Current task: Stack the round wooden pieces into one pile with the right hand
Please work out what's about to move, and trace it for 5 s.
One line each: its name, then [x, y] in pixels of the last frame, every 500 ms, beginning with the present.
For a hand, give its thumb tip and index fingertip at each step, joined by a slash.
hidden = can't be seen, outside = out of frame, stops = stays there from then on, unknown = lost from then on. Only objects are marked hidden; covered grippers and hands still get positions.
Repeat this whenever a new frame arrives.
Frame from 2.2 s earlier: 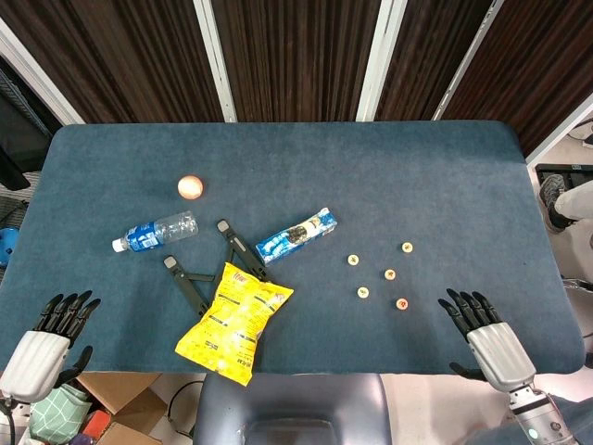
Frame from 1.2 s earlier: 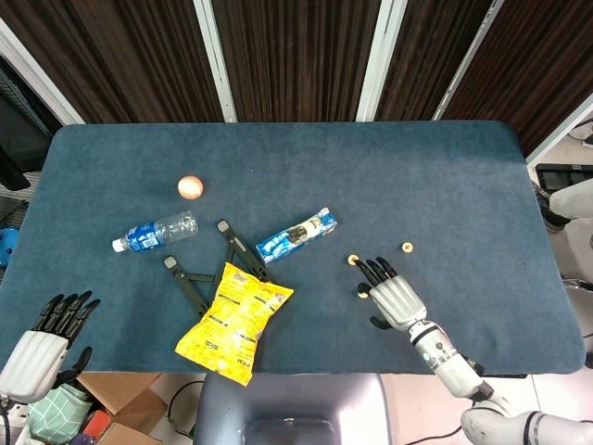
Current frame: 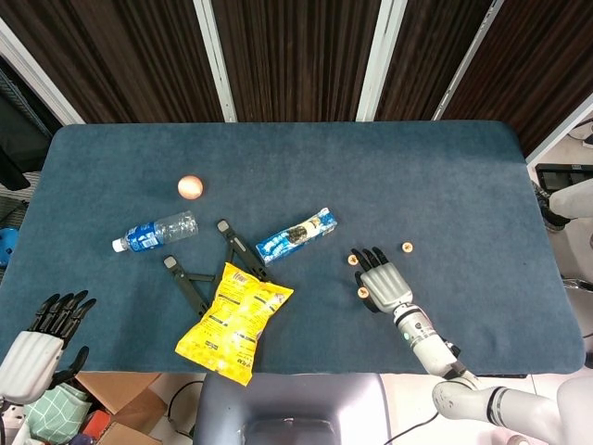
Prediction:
round wooden chess piece: [363, 292] [380, 276] [390, 273] [391, 272] [391, 272] [391, 272] [391, 272] hidden [391, 272] hidden hidden
right robot hand: [363, 299]/[359, 285] [382, 284]/[379, 268] [392, 281]/[389, 266] [393, 280]/[389, 264] [395, 280]/[389, 257] [397, 283]/[391, 262] [396, 281]/[390, 260] [372, 276]/[366, 250] [349, 272]/[345, 252] [352, 268]/[349, 252] [353, 266]/[351, 253]

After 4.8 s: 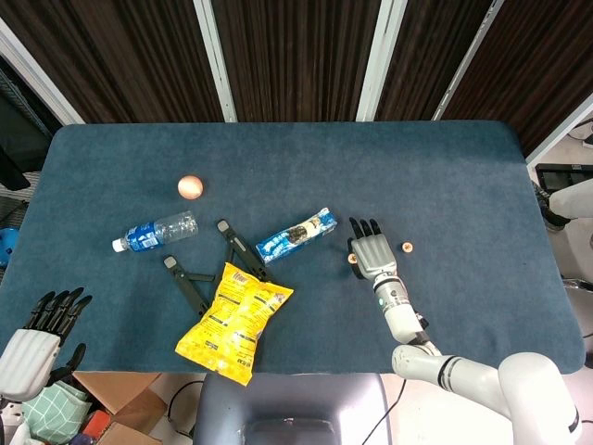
round wooden chess piece: [353, 259] [354, 261] [390, 276] [394, 273] [394, 271] [393, 272] [393, 272] [393, 272] [393, 272] [393, 272] hidden
round wooden piece with red mark: hidden hidden [401, 304] [401, 304] [401, 304] [401, 304] [401, 304] [401, 304] [401, 304] [401, 304] [396, 289]
right robot hand: [353, 266]/[351, 252] [355, 268]/[353, 254] [391, 284]/[387, 269] [395, 280]/[392, 265] [395, 279]/[392, 263] [394, 285]/[387, 265] [395, 306]/[386, 286] [406, 309]/[397, 291] [406, 311]/[399, 297] [403, 311]/[397, 298] [398, 296]/[393, 281]

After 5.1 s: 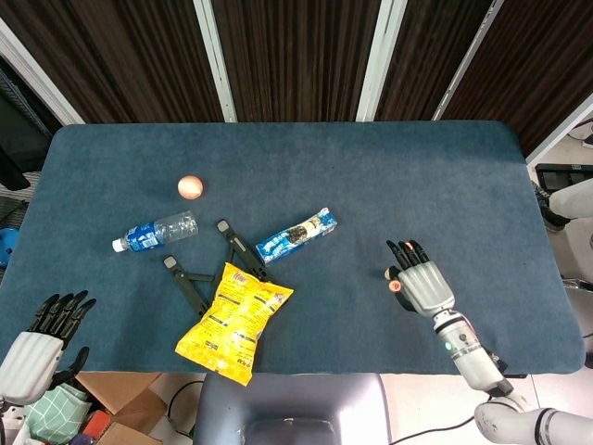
round wooden piece with red mark: [395, 286] [395, 272] stops
round wooden piece with red mark: [407, 248] [407, 248] [407, 248] [407, 248] [407, 248] [407, 248] [407, 248] [409, 248] [403, 248] [406, 265] [400, 270]
right robot hand: [397, 293]/[392, 278] [396, 280]/[393, 265] [397, 278]/[393, 263] [401, 276]/[396, 258] [405, 267]/[401, 247] [407, 256]/[405, 237] [406, 256]/[404, 239] [408, 257]/[406, 241] [401, 256]/[400, 242] [405, 272]/[403, 258] [400, 277]/[397, 263]

